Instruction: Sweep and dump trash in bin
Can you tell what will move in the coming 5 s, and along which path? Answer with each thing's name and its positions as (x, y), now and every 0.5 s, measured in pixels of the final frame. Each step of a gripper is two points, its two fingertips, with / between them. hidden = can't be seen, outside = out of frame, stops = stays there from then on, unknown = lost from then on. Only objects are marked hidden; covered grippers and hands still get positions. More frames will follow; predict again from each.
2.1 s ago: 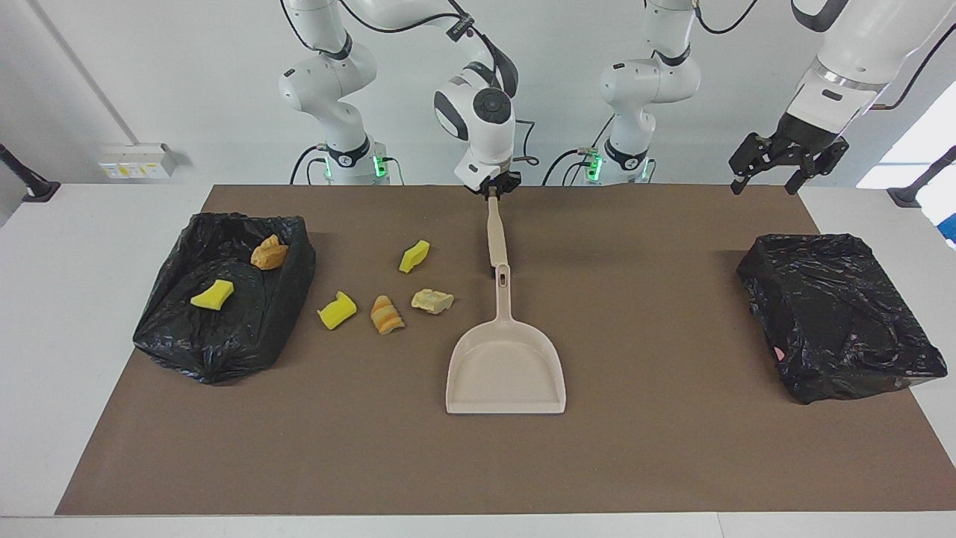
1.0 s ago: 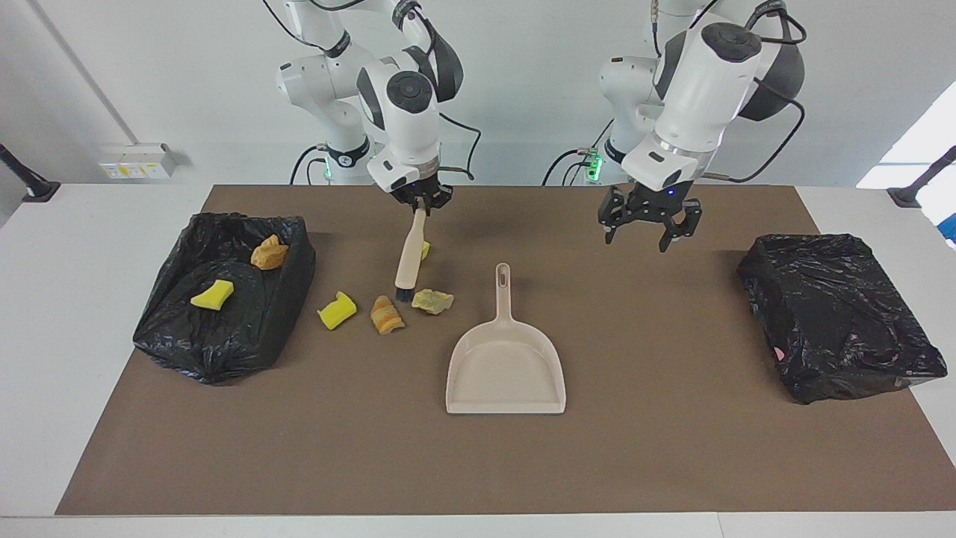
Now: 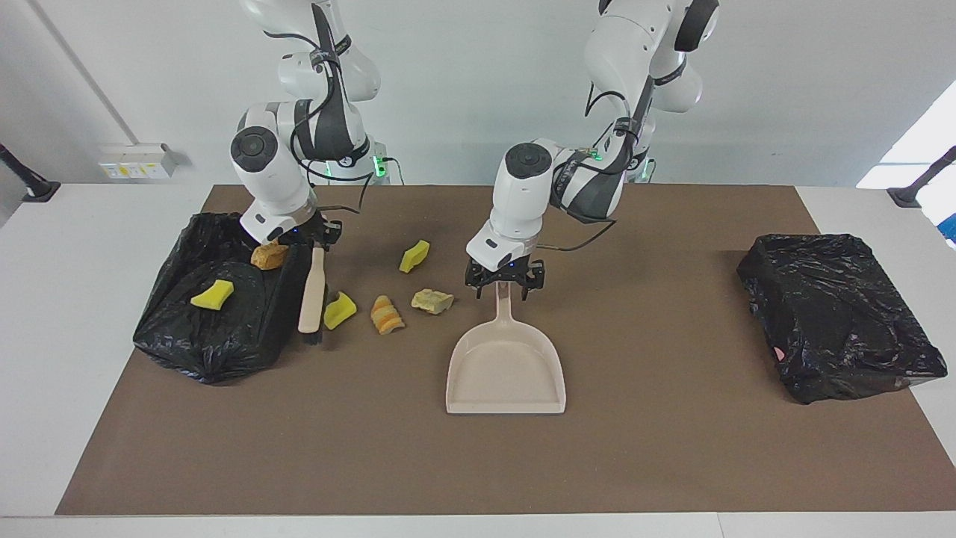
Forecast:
beige hand brush: (312, 293) (328, 294) (368, 289) (401, 279) (388, 270) (374, 262) (360, 245) (365, 239) (380, 252) (412, 271) (472, 275)
beige dustpan: (505, 360) (505, 360) (509, 364) (539, 361) (596, 336) (603, 300) (573, 286) (562, 285) (554, 285) stops
yellow sponge piece: (414, 256) (414, 256) (414, 255) (413, 254) (404, 251) (396, 248) (394, 248) (394, 248) (404, 251) (437, 262) (487, 261)
yellow sponge piece: (338, 311) (344, 310) (379, 301) (417, 293) (413, 294) (411, 294) (411, 294) (411, 294) (411, 294) (426, 298) (493, 306)
striped croissant piece: (387, 314) (387, 314) (399, 313) (436, 309) (440, 308) (441, 308) (441, 308) (441, 308) (441, 308) (445, 310) (506, 325)
pale bread scrap: (432, 300) (432, 300) (438, 300) (465, 297) (470, 297) (471, 297) (471, 297) (471, 297) (471, 297) (473, 297) (523, 291)
robot's left gripper: (480, 296)/(521, 297) (475, 292)/(513, 294) (500, 300)/(514, 301) (541, 292)/(556, 294) (628, 265)/(643, 272) (665, 253)/(673, 264) (635, 253)/(641, 264) (621, 257)/(625, 267) (615, 257)/(620, 268) stops
robot's right gripper: (316, 249)/(327, 248) (322, 252)/(332, 251) (359, 249)/(370, 247) (396, 240)/(407, 238) (382, 225)/(393, 223) (371, 216)/(381, 216) (360, 203)/(370, 203) (366, 195)/(375, 196) (390, 213)/(399, 214) (422, 231)/(432, 232) (470, 234)/(480, 234)

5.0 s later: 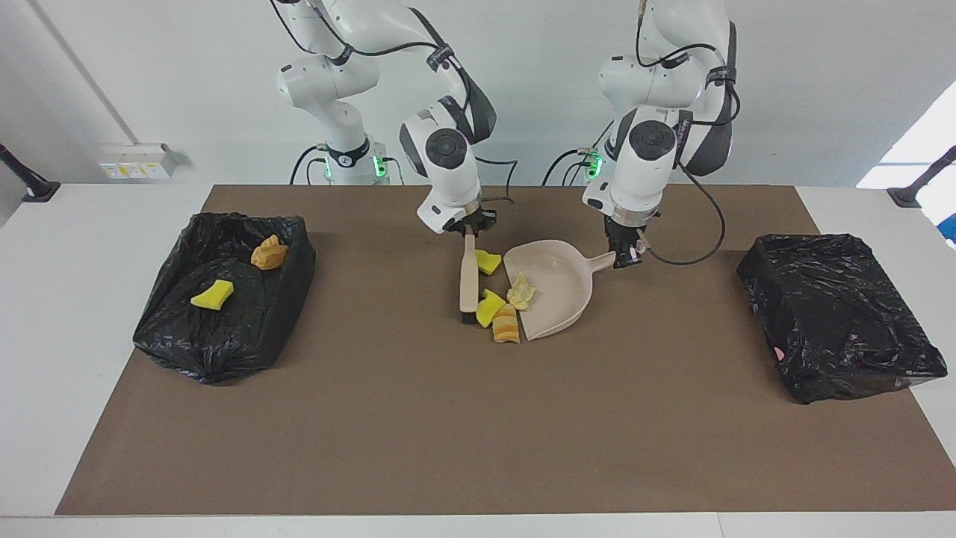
beige hand brush: (469, 276) (517, 261) (505, 242) (471, 246) (450, 273) (479, 284) (507, 293) (528, 281) (533, 272) (507, 260) (482, 252)
beige dustpan: (551, 285) (551, 285) (551, 287) (550, 288) (550, 288) (549, 288) (548, 288) (547, 288) (547, 290) (554, 294) (577, 308)
yellow sponge piece: (485, 262) (506, 260) (500, 265) (494, 277) (492, 279) (498, 271) (505, 265) (510, 263) (514, 275) (519, 281) (541, 301)
yellow sponge piece: (490, 306) (536, 308) (542, 301) (546, 305) (547, 306) (548, 306) (551, 304) (562, 289) (563, 287) (571, 291) (594, 302)
striped croissant piece: (505, 324) (523, 327) (523, 329) (524, 330) (525, 330) (533, 327) (543, 323) (558, 312) (559, 311) (567, 317) (595, 330)
pale bread scrap: (521, 291) (539, 278) (538, 275) (539, 279) (539, 279) (539, 279) (540, 279) (545, 272) (544, 271) (550, 277) (569, 291)
robot's right gripper: (467, 235)/(477, 235) (514, 222)/(524, 221) (496, 198)/(507, 196) (457, 197)/(468, 195) (427, 234)/(437, 231) (441, 258)/(451, 256) (486, 256)/(496, 253) (517, 239)/(527, 238) (521, 230)/(532, 228) (494, 214)/(505, 212) (460, 207)/(471, 206)

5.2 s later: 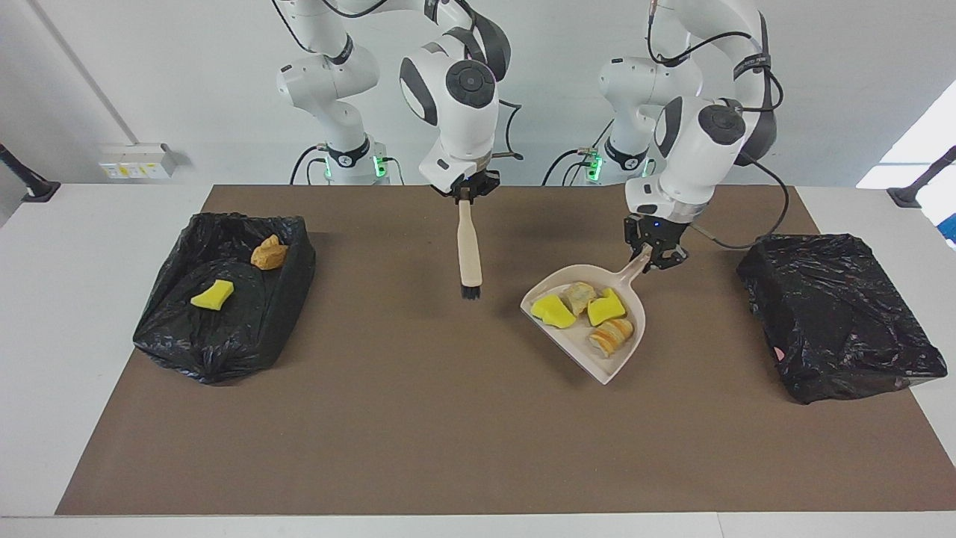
beige hand brush: (469, 248) (492, 230) (509, 231) (524, 232) stops
beige dustpan: (589, 315) (668, 308) (754, 299) (837, 290) (877, 274) (897, 263) (911, 270) (925, 278) (934, 266) (917, 260) (872, 259)
yellow sponge piece: (551, 311) (628, 311) (714, 303) (797, 295) (831, 274) (835, 270) (829, 281) (826, 287) (824, 287) (817, 283) (814, 281)
yellow sponge piece: (605, 308) (680, 297) (761, 287) (841, 276) (887, 261) (898, 255) (887, 266) (884, 277) (875, 311) (866, 332) (866, 332)
striped croissant piece: (609, 336) (690, 327) (779, 315) (865, 302) (909, 287) (917, 284) (895, 297) (874, 312) (885, 322) (892, 327) (892, 327)
pale bread scrap: (578, 297) (647, 291) (728, 283) (806, 274) (849, 257) (860, 253) (853, 263) (855, 273) (845, 292) (833, 303) (831, 303)
robot's left gripper: (635, 262)/(646, 271) (695, 244)/(708, 252) (778, 230)/(794, 236) (839, 221)/(856, 226) (903, 206)/(920, 211) outside outside outside outside outside (936, 172)/outside
robot's right gripper: (458, 201)/(469, 201) (479, 191)/(489, 190) (510, 192)/(520, 191) (514, 198)/(523, 198) (510, 199)/(525, 199) (501, 185)/(538, 184) (465, 185)/(507, 182) (415, 207)/(460, 200) (341, 226)/(390, 217) (280, 231)/(332, 225) (245, 227)/(297, 224)

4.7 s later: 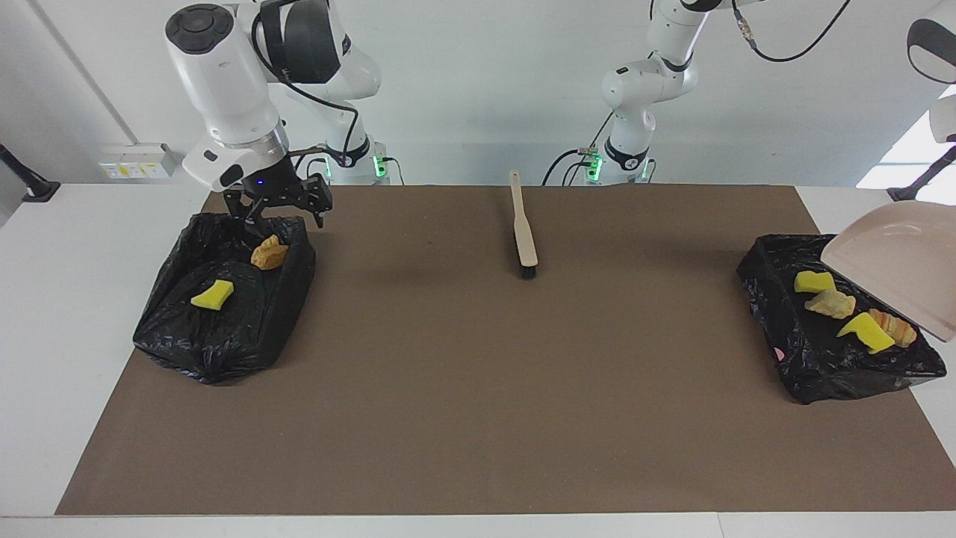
beige dustpan: (905, 260) (850, 259) (736, 278) (620, 307) (554, 347) (529, 360) stops
robot's left gripper: outside (894, 178)/(914, 185) (751, 196)/(769, 200) (605, 227)/(621, 229) (525, 285)/(539, 286) (517, 294)/(531, 295) (511, 296)/(532, 297) (533, 288)/(575, 287) (615, 259)/(659, 255) (687, 232)/(731, 228) (742, 198)/(788, 195)
robot's right gripper: (267, 230)/(319, 225) (226, 226)/(279, 225) (206, 203)/(259, 204) (199, 188)/(251, 189) (204, 186)/(256, 187) stops

